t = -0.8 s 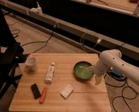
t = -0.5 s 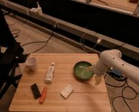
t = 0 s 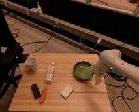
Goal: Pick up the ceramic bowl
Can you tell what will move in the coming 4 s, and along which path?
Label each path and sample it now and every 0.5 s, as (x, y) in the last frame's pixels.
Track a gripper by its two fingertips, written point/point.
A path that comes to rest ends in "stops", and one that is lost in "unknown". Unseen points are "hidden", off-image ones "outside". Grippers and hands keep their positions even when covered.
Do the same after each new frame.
green ceramic bowl: (84, 71) (84, 71) (84, 71) (84, 71) (84, 71) (84, 71) (83, 70) (82, 66) (80, 62)
robot's right gripper: (96, 85)/(88, 71) (96, 85)/(88, 71) (96, 85)/(88, 71) (96, 84)/(88, 70) (96, 82)/(86, 71) (94, 82)/(84, 72) (90, 81)/(86, 76) (89, 75)/(89, 74) (87, 70)/(87, 69)

